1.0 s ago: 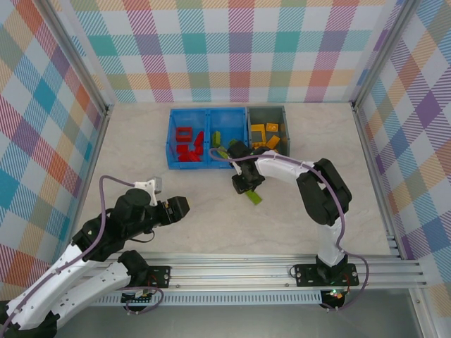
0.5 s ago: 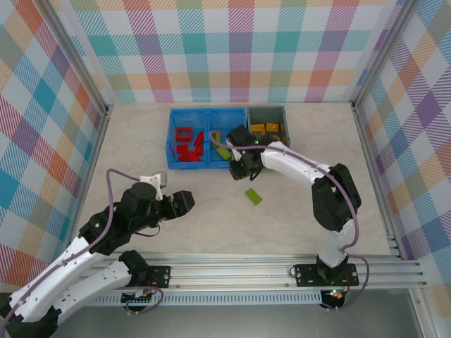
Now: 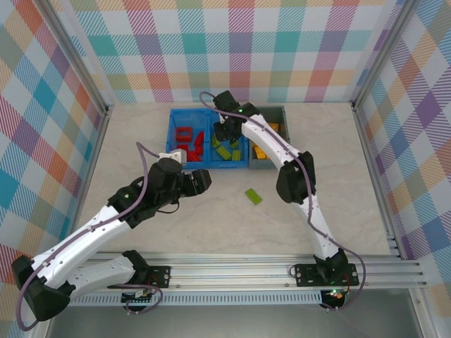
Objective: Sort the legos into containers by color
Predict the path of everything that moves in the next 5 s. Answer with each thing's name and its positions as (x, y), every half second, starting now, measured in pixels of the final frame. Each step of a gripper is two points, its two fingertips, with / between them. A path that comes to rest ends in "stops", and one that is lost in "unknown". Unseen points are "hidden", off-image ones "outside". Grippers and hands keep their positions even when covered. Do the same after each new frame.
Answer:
long green lego brick: (254, 196) (254, 196) (254, 196) (254, 196) (254, 196) (254, 196) (255, 196) hidden hidden (228, 139) (228, 139)
robot's left gripper: (191, 179)/(208, 175) (194, 176)/(211, 173) (193, 178)/(209, 175) (202, 209)/(217, 208) (200, 217)/(216, 216) (200, 216)/(215, 215) (192, 204)/(209, 202) (191, 164)/(208, 159) (199, 155)/(215, 150) (194, 155)/(210, 150) (157, 175)/(180, 164)
robot's right gripper: (221, 135)/(228, 134) (220, 140)/(232, 136) (221, 133)/(233, 129) (247, 193)/(263, 187) (249, 202)/(262, 195) (250, 199)/(258, 194) (244, 183)/(251, 180) (221, 139)/(227, 138) (223, 134)/(232, 133) (220, 131)/(229, 129) (255, 122)/(284, 119)

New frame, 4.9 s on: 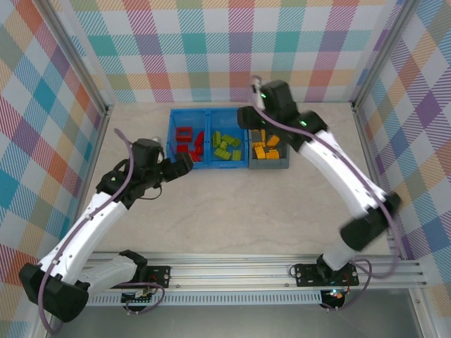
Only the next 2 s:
robot's left gripper: (165, 171)/(188, 161) (126, 182)/(154, 174) (135, 182)/(160, 178) (140, 173)/(163, 170) (140, 169)/(163, 166)
robot's right gripper: (242, 114)/(262, 111) (309, 168)/(338, 173) (300, 178)/(325, 180) (300, 166)/(324, 167) (300, 161)/(324, 162)

